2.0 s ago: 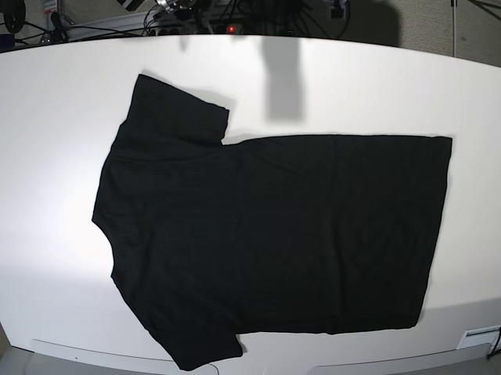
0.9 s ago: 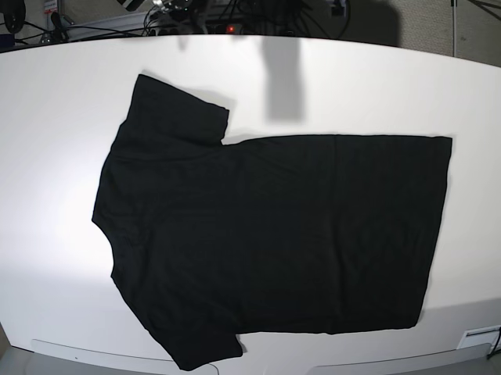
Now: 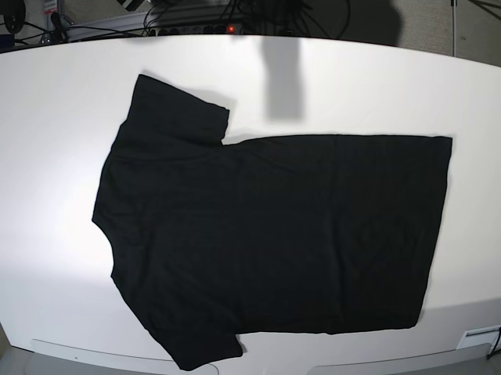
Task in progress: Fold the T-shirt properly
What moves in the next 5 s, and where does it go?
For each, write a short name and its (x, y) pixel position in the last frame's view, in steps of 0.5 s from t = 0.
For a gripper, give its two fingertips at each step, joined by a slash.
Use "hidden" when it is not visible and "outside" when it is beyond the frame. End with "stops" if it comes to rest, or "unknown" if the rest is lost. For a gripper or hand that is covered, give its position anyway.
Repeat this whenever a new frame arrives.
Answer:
robot's left gripper: outside outside (403, 80)/(394, 70) (432, 127)/(425, 116) (432, 145)/(426, 134) (431, 136)/(431, 136) (420, 113)/(420, 113) (410, 108)/(409, 108) (406, 108)/(405, 108) stops
robot's right gripper: outside outside (100, 34)/(91, 46) (101, 25)/(79, 54) (99, 31)/(76, 59) (96, 55)/(72, 82) (112, 74)/(92, 104) (117, 86)/(102, 116) (120, 79)/(113, 109) (152, 93)/(145, 123) (168, 104)/(164, 116)

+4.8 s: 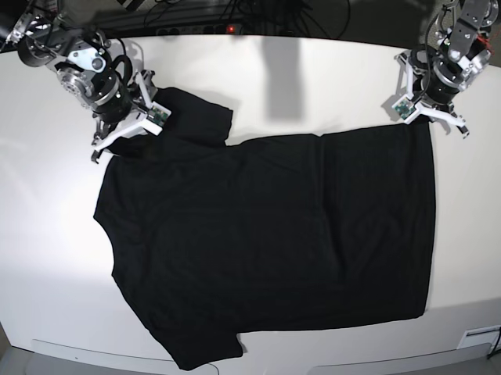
black T-shirt: (261, 225) (261, 226) (257, 207) (254, 189) (257, 192) (260, 200) (261, 203) stops
robot's left gripper: (405, 108)/(405, 108) (410, 114)/(410, 114) (414, 100)/(414, 99) (449, 105)/(449, 104) (446, 162)/(445, 162) (453, 186)/(453, 186) (444, 149)/(434, 142) (417, 115)/(407, 98) (421, 95)/(413, 79) (421, 105)/(413, 90) (413, 97)/(413, 96)
robot's right gripper: (168, 99)/(160, 126) (147, 120)/(147, 120) (125, 70)/(125, 71) (114, 73)/(113, 74) (121, 159)/(121, 160) (116, 188)/(116, 188) (129, 189)/(129, 189) stops

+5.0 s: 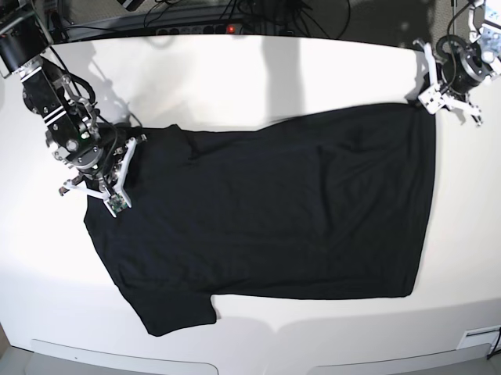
black T-shirt: (261, 205) (253, 216) (254, 221) (254, 224) (253, 224) (253, 224) (253, 224) (255, 216) (258, 203) (259, 174) (259, 165)
robot's left gripper: (413, 97)/(413, 96) (440, 168)/(439, 168) (440, 186)/(439, 185) (421, 195)/(420, 195) (437, 196)/(422, 186) (455, 223)/(445, 221) (405, 218)/(405, 218) (403, 178)/(403, 178) (415, 137)/(415, 137) (415, 85)/(415, 85) (422, 71)/(422, 71)
robot's right gripper: (129, 189)/(129, 189) (129, 188)/(129, 189) (127, 210)/(127, 210) (118, 209)/(118, 210) (115, 209)/(97, 220) (100, 231)/(85, 240) (106, 203)/(105, 203) (119, 176)/(119, 176) (130, 128)/(130, 128) (131, 96)/(130, 96) (126, 83)/(125, 83)

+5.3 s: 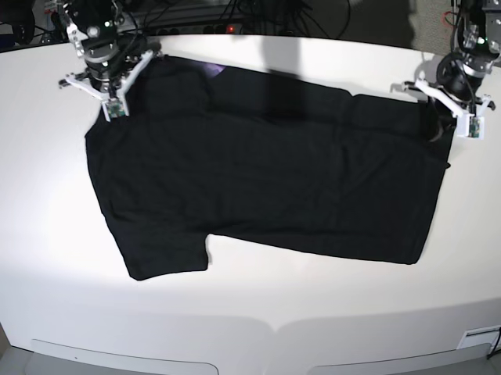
black T-shirt: (259, 164) (263, 159) (265, 155) (268, 150) (268, 147) (268, 145) (268, 145) (268, 145) (268, 145) (267, 146) (263, 147)
robot's left gripper: (425, 137)/(425, 137) (427, 142)/(427, 142) (407, 109)/(407, 109) (401, 72)/(401, 72) (403, 68)/(403, 68) (460, 134)/(446, 131) (454, 205)/(442, 203) (449, 211)/(439, 212) (428, 212)/(420, 213) (420, 221)/(420, 221) (391, 226)/(390, 226)
robot's right gripper: (140, 95)/(139, 96) (137, 116)/(137, 116) (140, 104)/(139, 104) (115, 119)/(114, 119) (112, 146)/(112, 146) (112, 185)/(108, 186) (128, 185)/(97, 198) (127, 185)/(96, 198) (124, 196)/(93, 208) (123, 229)/(101, 234) (137, 261)/(113, 265)

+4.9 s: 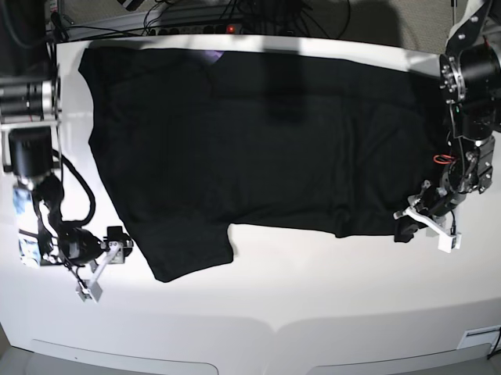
black T-shirt: (263, 147) (263, 147) (263, 147) (261, 151) (261, 150) (263, 145) (264, 138) (266, 121) (268, 109) stops
robot's left gripper: (394, 226)/(393, 226) (391, 226)/(390, 226) (391, 225)/(390, 226) (391, 226)/(390, 226) (391, 241)/(390, 241) (413, 237)/(412, 237) (431, 209)/(430, 209) (447, 170)/(447, 170) (447, 129)/(446, 129) (447, 127)/(446, 126) (461, 120)/(446, 118)
robot's right gripper: (136, 256)/(112, 260) (159, 244)/(135, 249) (155, 242)/(133, 248) (149, 244)/(148, 244) (164, 255)/(163, 255) (150, 225)/(148, 226) (114, 199)/(112, 199) (96, 163)/(95, 163) (113, 120)/(111, 120) (112, 108)/(108, 110) (116, 113)/(103, 117)

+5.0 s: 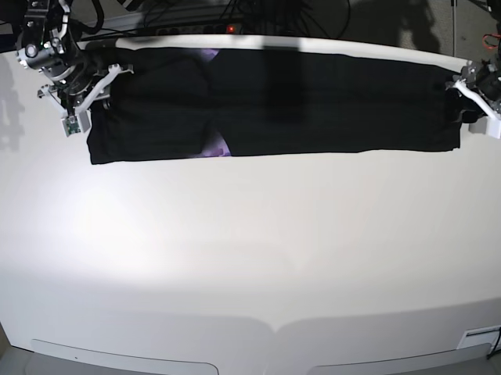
black T-shirt: (268, 105) (267, 106) (285, 108) (310, 110) (307, 112) (282, 112) (268, 112) (260, 112) (259, 112) (259, 114) (260, 116)
robot's left gripper: (461, 120)/(446, 118) (444, 119)/(436, 120) (442, 117)/(439, 117) (490, 131)/(487, 131) (459, 141)/(457, 141) (360, 120)/(357, 119) (308, 123)/(304, 122) (278, 136)/(265, 126) (353, 125)/(335, 116) (372, 128)/(354, 120) (371, 127)/(353, 120)
robot's right gripper: (116, 113)/(103, 117) (114, 132)/(101, 136) (113, 159)/(100, 162) (140, 164)/(128, 169) (145, 162)/(133, 167) (146, 163)/(134, 167) (146, 163)/(134, 167) (146, 163)/(134, 167) (147, 155)/(135, 159) (122, 130)/(110, 136) (142, 126)/(121, 131)

